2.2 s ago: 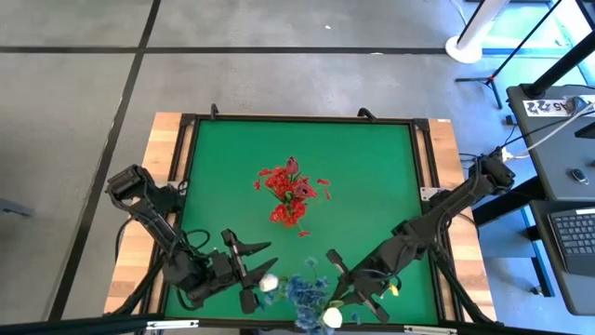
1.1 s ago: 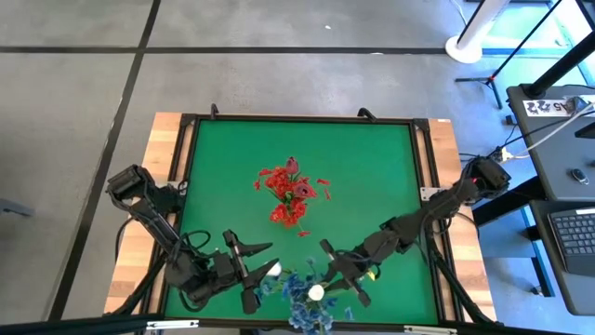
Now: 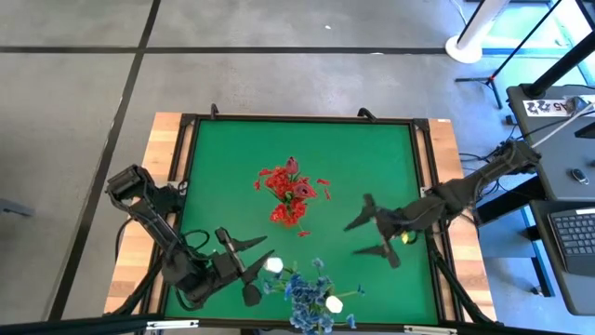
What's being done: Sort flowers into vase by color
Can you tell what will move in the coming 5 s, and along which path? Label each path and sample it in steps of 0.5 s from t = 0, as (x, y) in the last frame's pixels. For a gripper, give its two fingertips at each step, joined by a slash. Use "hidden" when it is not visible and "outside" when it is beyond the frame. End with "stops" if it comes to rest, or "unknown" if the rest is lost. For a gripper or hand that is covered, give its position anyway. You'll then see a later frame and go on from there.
robot's left gripper: (266, 238)/(273, 250) (254, 226)/(254, 230) (265, 203)/(265, 203) (247, 178)/(247, 178) (243, 172)/(243, 172) (246, 173)/(246, 173) (245, 166)/(245, 166) (237, 161)/(237, 161) (236, 170)/(236, 170) stops
robot's right gripper: (351, 256)/(343, 234) (364, 214)/(361, 203) (363, 192)/(363, 192) (379, 175)/(379, 174) (377, 179)/(377, 179) (374, 184)/(374, 184) (374, 185)/(374, 185) (374, 185)/(374, 185) (372, 183)/(372, 183) stops

